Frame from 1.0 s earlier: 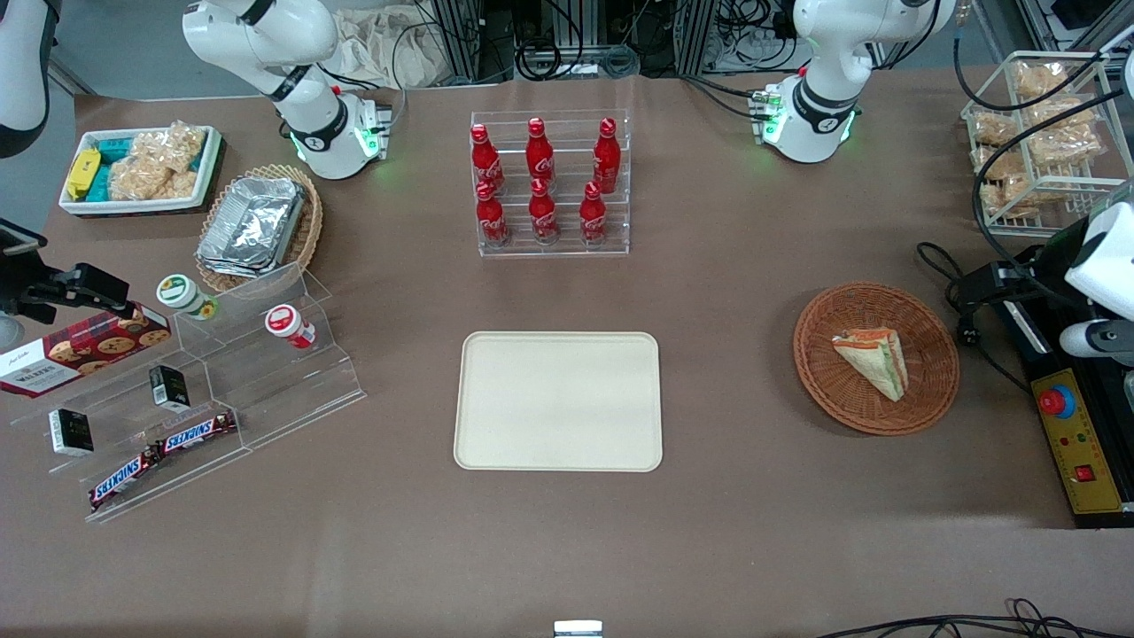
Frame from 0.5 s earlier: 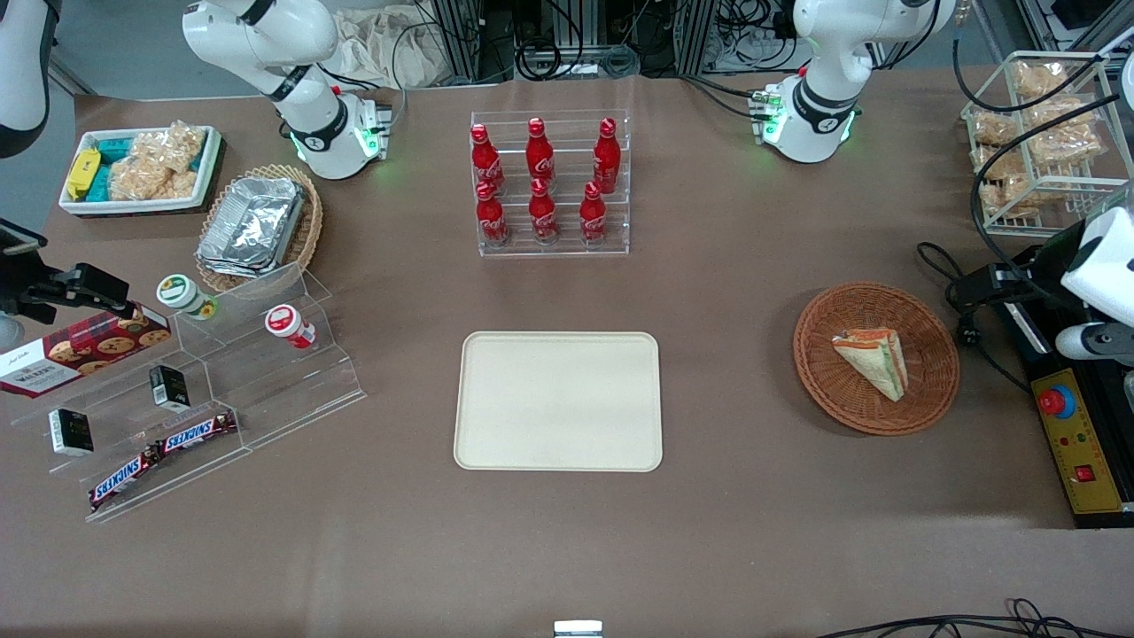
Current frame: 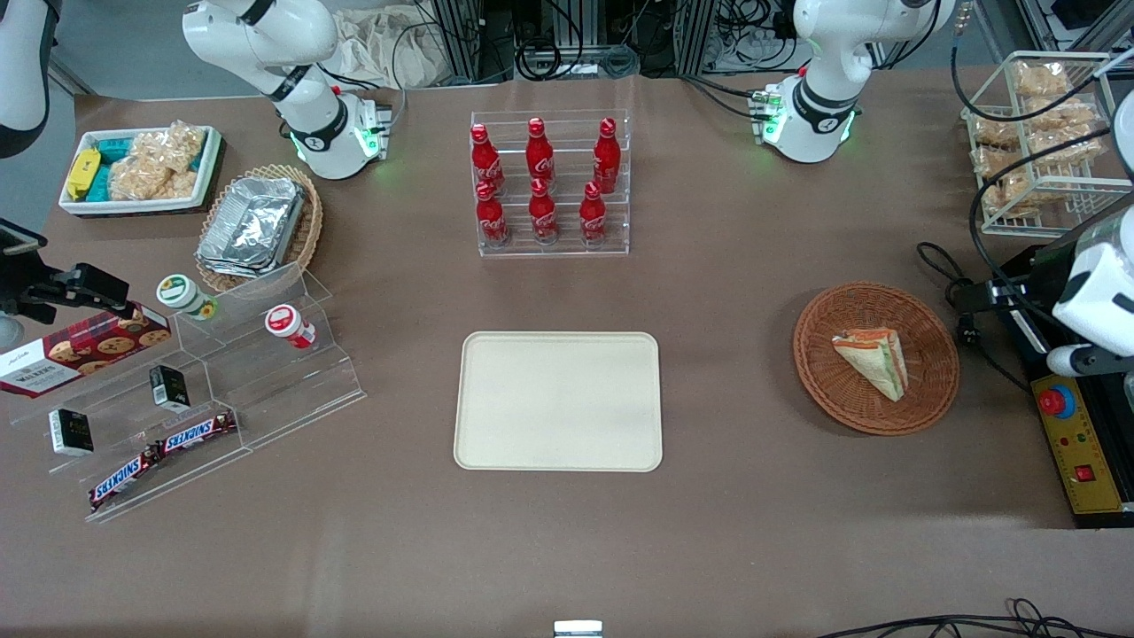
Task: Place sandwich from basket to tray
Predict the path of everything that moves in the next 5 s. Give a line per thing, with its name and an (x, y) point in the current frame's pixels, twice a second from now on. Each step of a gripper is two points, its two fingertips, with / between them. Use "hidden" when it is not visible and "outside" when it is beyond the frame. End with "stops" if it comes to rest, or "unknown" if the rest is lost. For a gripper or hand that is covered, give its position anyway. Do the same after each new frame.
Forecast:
triangular sandwich: (874, 362) (874, 362) (874, 362) (874, 362) (874, 362) (874, 356) (895, 347) (774, 359) (673, 381) (635, 397) (630, 399)
gripper: (960, 319)/(1032, 311) (919, 342)/(977, 332) (900, 375)/(943, 350) (883, 387)/(914, 356) (873, 382)/(901, 351) (879, 369)/(893, 355) (908, 352)/(916, 346) (777, 365)/(786, 362) (659, 379)/(668, 379) (631, 394)/(638, 394) (617, 399)/(646, 398)

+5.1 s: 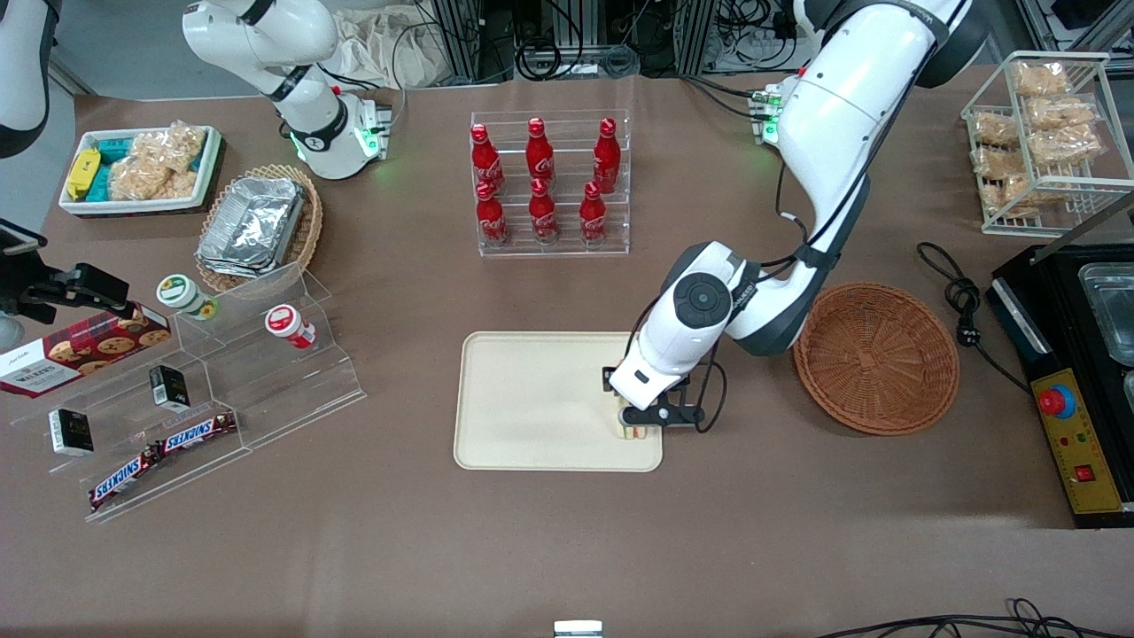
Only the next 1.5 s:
gripper: (615, 400)/(648, 400) (648, 393)/(702, 387) (777, 350)/(842, 345) (901, 327)/(978, 332)

